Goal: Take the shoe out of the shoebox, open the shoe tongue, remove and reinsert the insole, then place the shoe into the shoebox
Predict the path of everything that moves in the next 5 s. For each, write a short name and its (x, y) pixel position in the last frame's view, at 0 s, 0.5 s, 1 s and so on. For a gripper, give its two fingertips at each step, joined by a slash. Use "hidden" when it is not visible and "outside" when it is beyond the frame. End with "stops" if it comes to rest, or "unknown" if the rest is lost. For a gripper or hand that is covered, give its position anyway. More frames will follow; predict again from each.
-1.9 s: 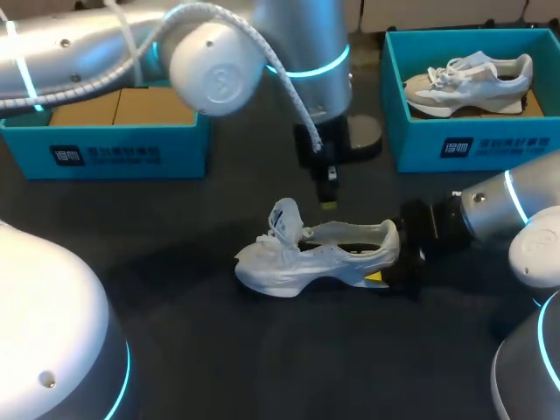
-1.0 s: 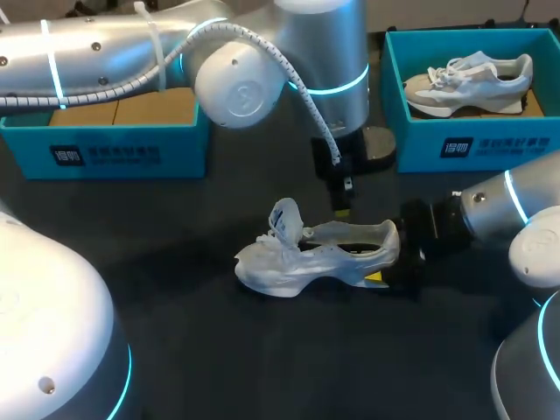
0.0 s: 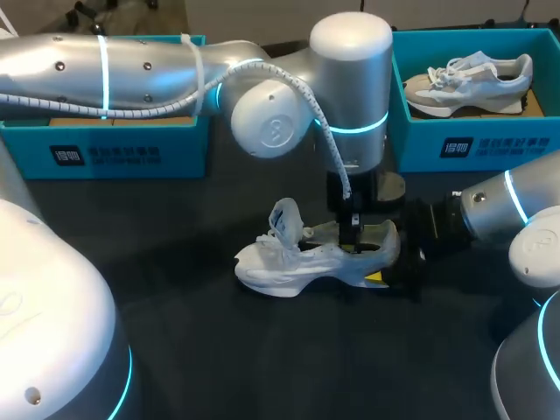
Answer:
blue and black insole: (320, 260) (320, 260) (320, 260) (320, 260) (320, 260) (320, 259) (321, 256) (321, 252) (322, 248) (324, 244) (328, 243)
robot's left gripper: (347, 248)/(347, 248) (343, 261)/(343, 262) (340, 264)/(340, 267) (339, 257)/(337, 274) (340, 262)/(339, 268) (337, 265)/(337, 266) (336, 257)/(336, 258) (333, 243)/(333, 244) (329, 233)/(329, 234) (329, 228)/(329, 229) (341, 229)/(341, 230)

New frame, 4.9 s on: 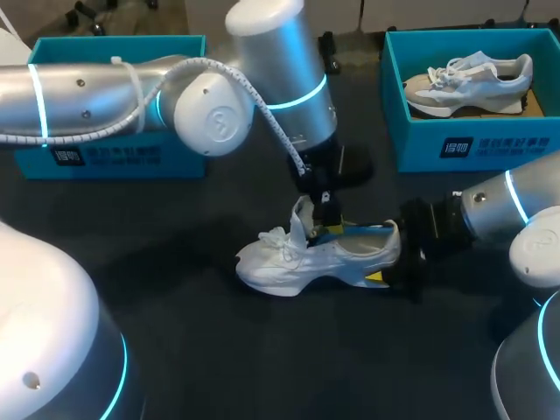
blue and black insole: (326, 243) (334, 241) (338, 241) (339, 241) (339, 241) (339, 243) (339, 244) (340, 243) (343, 238) (359, 220) (376, 199)
robot's left gripper: (338, 230)/(338, 231) (350, 228)/(350, 229) (357, 226)/(357, 230) (362, 208)/(360, 243) (362, 213)/(361, 242) (360, 216)/(361, 241) (362, 215)/(363, 235) (365, 223)/(366, 227) (371, 215)/(371, 218) (391, 187)/(391, 190) (405, 173)/(406, 175)

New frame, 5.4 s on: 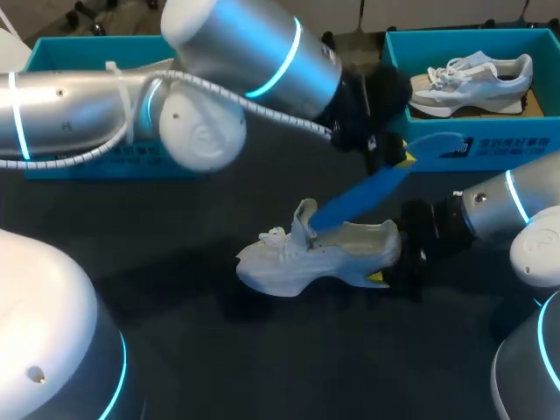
blue and black insole: (380, 185) (394, 154) (395, 149) (396, 143) (398, 135) (400, 122) (397, 117) (373, 139) (359, 143) stops
robot's left gripper: (410, 160)/(410, 162) (419, 128)/(419, 130) (413, 111)/(413, 113) (414, 112)/(414, 114) (426, 105)/(426, 106) (432, 77)/(432, 77) (408, 72)/(408, 72) (378, 91)/(378, 91) (364, 97)/(364, 97) stops

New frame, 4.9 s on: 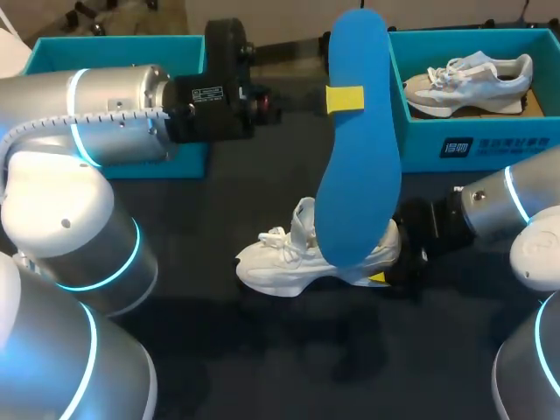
robot's right gripper: (372, 279)/(369, 240) (377, 269)/(375, 228) (379, 260)/(378, 218) (380, 253)/(382, 212) (378, 249)/(378, 207) (375, 248)/(374, 206) (375, 247)/(374, 206) (353, 237)/(353, 197) (343, 241)/(340, 208) (339, 243)/(338, 235) (338, 240)/(338, 239)

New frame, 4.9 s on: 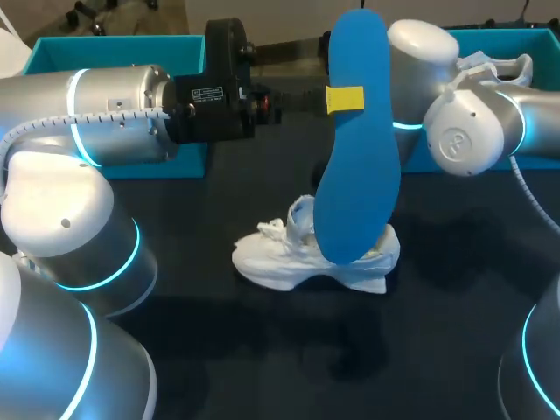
white sneaker: (316, 253) (317, 247) (325, 242) (333, 240) (341, 238) (339, 235) (330, 238) (329, 244) stops
robot's right gripper: (339, 242)/(339, 241) (342, 247)/(342, 246) (350, 249)/(351, 248) (354, 249)/(355, 248) (360, 251)/(361, 251) (356, 255)/(358, 255) (350, 252)/(352, 253) (335, 254)/(353, 255) (325, 240)/(366, 246) (324, 230)/(363, 242) (349, 201)/(380, 222)

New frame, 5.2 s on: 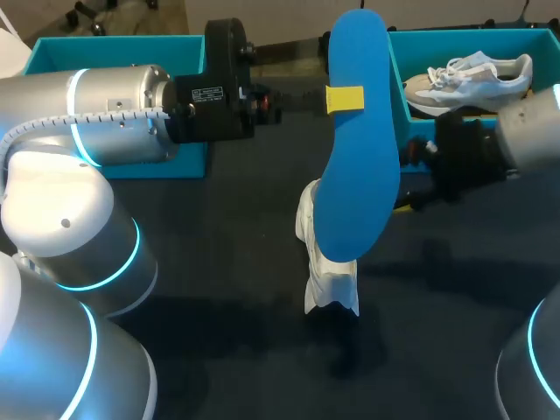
blue and black insole: (358, 143) (358, 143) (358, 143) (355, 139) (353, 135) (351, 131) (350, 125) (350, 119) (351, 116) (357, 128) (359, 137)
robot's left gripper: (364, 97)/(364, 97) (364, 97)/(364, 97) (364, 97)/(364, 97) (364, 97)/(364, 97) (364, 97)/(364, 97) (354, 104)/(354, 105) (348, 101)/(348, 104) (351, 104)/(351, 108) (351, 101)/(350, 105) (359, 127)/(358, 130) (356, 145)/(356, 146)
robot's right gripper: (361, 182)/(388, 206) (389, 145)/(403, 177) (415, 115)/(407, 153) (427, 99)/(413, 139) (425, 87)/(415, 132) (426, 88)/(416, 133) (427, 88)/(416, 133) (426, 88)/(416, 134) (426, 88)/(416, 133) (424, 93)/(414, 141) (418, 84)/(409, 133)

